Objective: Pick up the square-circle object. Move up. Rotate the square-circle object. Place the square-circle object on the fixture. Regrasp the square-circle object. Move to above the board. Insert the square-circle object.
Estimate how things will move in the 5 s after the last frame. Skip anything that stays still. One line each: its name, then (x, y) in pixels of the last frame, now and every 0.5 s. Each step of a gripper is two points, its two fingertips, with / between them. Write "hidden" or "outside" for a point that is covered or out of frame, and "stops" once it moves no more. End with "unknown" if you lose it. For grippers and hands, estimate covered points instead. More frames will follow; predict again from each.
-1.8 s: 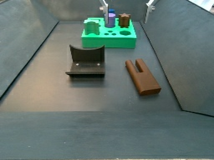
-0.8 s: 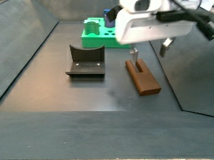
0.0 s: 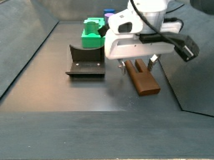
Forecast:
brown two-pronged square-circle peg: (142, 77) (142, 77) (142, 78) (142, 79) (142, 76) (143, 64) (141, 55) (137, 56) (135, 55) (133, 54) (134, 53)
gripper: (124, 73)/(147, 70) (124, 78)/(147, 75) (132, 78)/(142, 76) (132, 78)/(142, 77) (132, 75)/(143, 74) (132, 64)/(143, 63) (130, 53)/(142, 53) (130, 53)/(143, 55) (131, 52)/(142, 56) (132, 51)/(141, 57) (134, 51)/(139, 58)

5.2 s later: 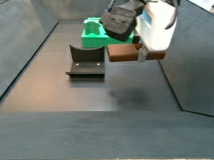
brown two-pronged square-circle peg: (134, 52) (133, 52) (134, 52) (136, 52) (136, 53) (137, 54) (136, 59) (135, 65) (134, 72) stops
gripper: (135, 51)/(138, 58) (137, 51)/(136, 58) (139, 51)/(134, 57) (141, 52)/(132, 56) (142, 53)/(131, 55) (143, 54)/(130, 54) (141, 64)/(130, 64) (139, 72)/(128, 72) (144, 74)/(121, 74) (147, 63)/(122, 63) (150, 51)/(123, 51)

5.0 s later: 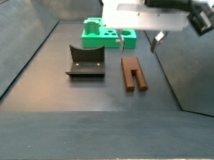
gripper: (150, 51)/(123, 51) (148, 51)/(125, 57) (144, 49)/(129, 59) (140, 47)/(134, 61) (135, 47)/(139, 62) (131, 47)/(144, 62) (127, 48)/(148, 61) (124, 50)/(150, 58) (123, 52)/(151, 56) (123, 57)/(150, 58) (123, 67)/(148, 68)

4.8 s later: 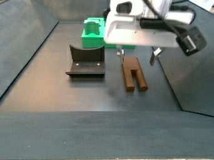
brown two-pronged square-circle peg: (133, 73) (133, 73) (134, 73) (135, 64) (137, 53) (139, 41) (140, 28) (135, 19) (120, 19) (106, 19) (95, 15)
gripper: (123, 64)/(149, 65) (122, 72)/(146, 73) (126, 76)/(140, 77) (128, 69)/(139, 70) (129, 58)/(141, 59) (131, 45)/(144, 46) (134, 30)/(148, 31) (127, 23)/(140, 24) (112, 23)/(125, 24) (99, 23)/(112, 25) (88, 17)/(101, 19)

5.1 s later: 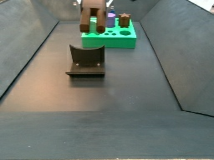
brown two-pronged square-circle peg: (93, 14) (89, 13) (87, 19) (88, 39) (87, 50) stops
gripper: (87, 17)/(100, 18) (79, 15)/(92, 16) (80, 16)/(93, 17) (81, 39)/(93, 39) (81, 55)/(92, 54) (73, 49)/(97, 49) (70, 32)/(96, 31) (77, 27)/(104, 26) (91, 27)/(118, 27) (108, 32)/(132, 34) (111, 31)/(131, 35)

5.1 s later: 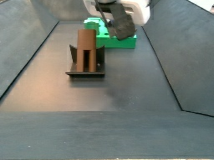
brown two-pronged square-circle peg: (87, 50) (87, 50) (87, 50) (87, 50) (87, 50) (87, 50) (87, 50) (91, 45) (97, 37) (104, 29) (128, 13)
gripper: (111, 31)/(130, 36) (113, 32)/(128, 38) (115, 33)/(124, 38) (117, 35)/(120, 36) (113, 35)/(114, 36) (103, 36)/(102, 36) (96, 36)/(93, 36) (89, 36)/(86, 36) (89, 33)/(87, 33) (105, 18)/(105, 16) (127, 2)/outside

